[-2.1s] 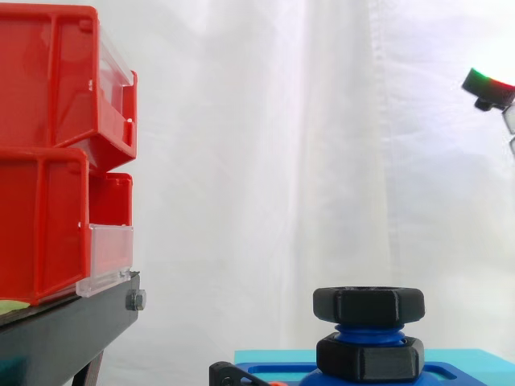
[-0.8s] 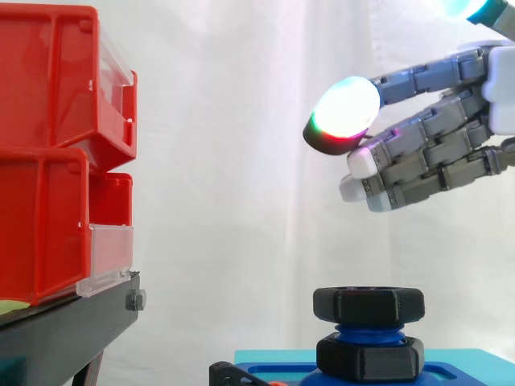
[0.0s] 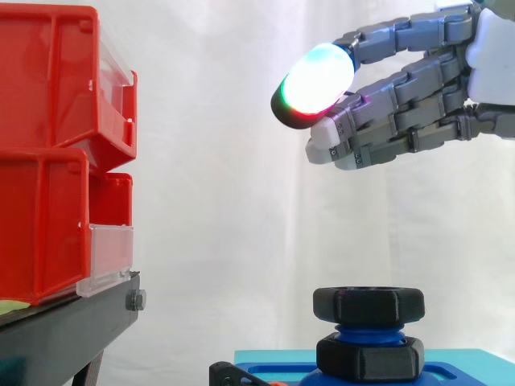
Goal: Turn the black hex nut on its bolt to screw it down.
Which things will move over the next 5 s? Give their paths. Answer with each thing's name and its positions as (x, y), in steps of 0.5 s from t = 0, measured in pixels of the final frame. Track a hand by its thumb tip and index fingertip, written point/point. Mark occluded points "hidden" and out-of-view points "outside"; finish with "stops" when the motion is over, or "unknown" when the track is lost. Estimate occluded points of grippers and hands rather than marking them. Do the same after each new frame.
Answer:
five-fingered robot hand: (410, 0)/(303, 111) (376, 16)/(262, 176) (369, 60)/(262, 217) (359, 138)/(275, 288) (357, 156)/(277, 300) (370, 176)/(297, 315) (379, 191)/(300, 320) (386, 204)/(302, 323) (387, 212)/(299, 318) (389, 200)/(321, 308) (373, 152)/(301, 261)

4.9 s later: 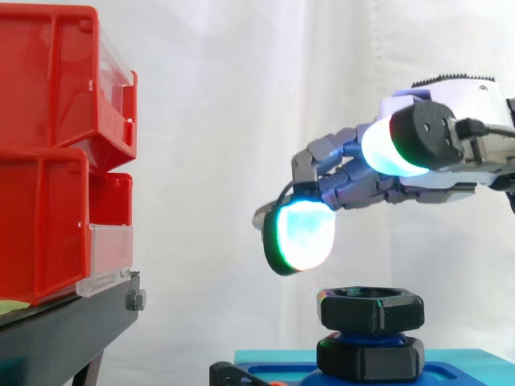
five-fingered robot hand: (374, 150)/(305, 257) (367, 160)/(284, 280) (370, 162)/(275, 297) (380, 178)/(284, 315) (393, 214)/(298, 328) (384, 226)/(291, 322) (386, 214)/(299, 298) (371, 176)/(276, 265) (365, 159)/(262, 262) (366, 178)/(258, 291) (370, 204)/(265, 323)

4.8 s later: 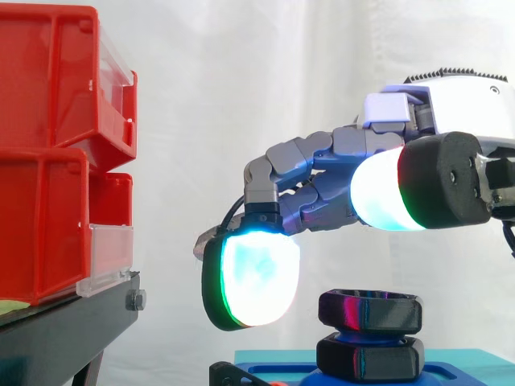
five-fingered robot hand: (365, 194)/(260, 310) (377, 220)/(274, 343) (388, 224)/(279, 347) (393, 223)/(285, 342) (398, 223)/(291, 337) (402, 228)/(294, 328) (400, 199)/(299, 291) (391, 160)/(294, 256) (394, 165)/(287, 279) (407, 178)/(291, 299) (419, 190)/(297, 313)

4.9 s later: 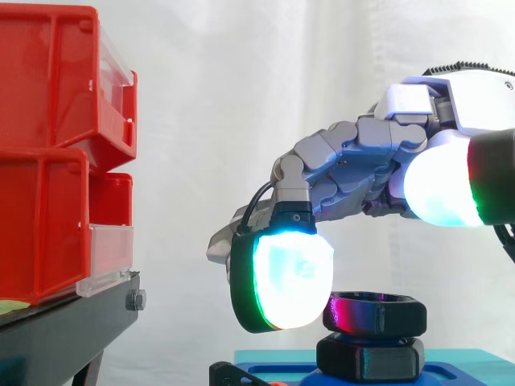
five-fingered robot hand: (418, 187)/(295, 312) (425, 198)/(304, 315) (430, 210)/(310, 316) (429, 214)/(305, 311) (425, 225)/(298, 323) (420, 240)/(291, 340) (425, 240)/(298, 328) (426, 237)/(304, 314) (420, 208)/(309, 296) (411, 183)/(295, 281) (405, 207)/(278, 310)

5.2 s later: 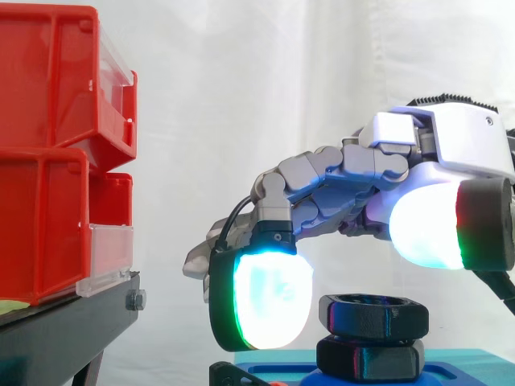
five-fingered robot hand: (403, 228)/(273, 332) (415, 246)/(282, 358) (420, 248)/(286, 353) (423, 247)/(289, 342) (426, 246)/(292, 330) (422, 226)/(296, 307) (413, 195)/(295, 279) (408, 204)/(277, 257) (431, 258)/(263, 267) (457, 231)/(265, 291) (464, 195)/(269, 305)

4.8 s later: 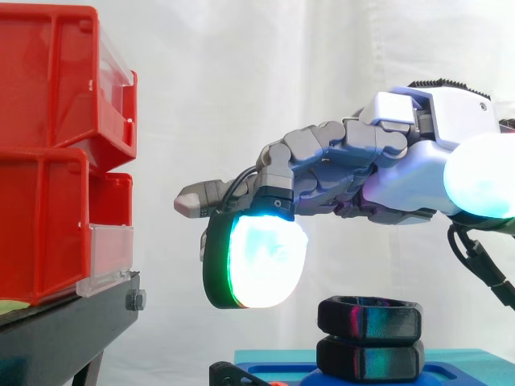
five-fingered robot hand: (460, 179)/(264, 293) (468, 220)/(277, 324) (468, 233)/(284, 338) (463, 228)/(287, 338) (462, 236)/(290, 333) (456, 241)/(302, 326) (456, 221)/(312, 309) (446, 220)/(306, 268) (432, 261)/(278, 297) (450, 311)/(268, 360) (452, 320)/(267, 375)

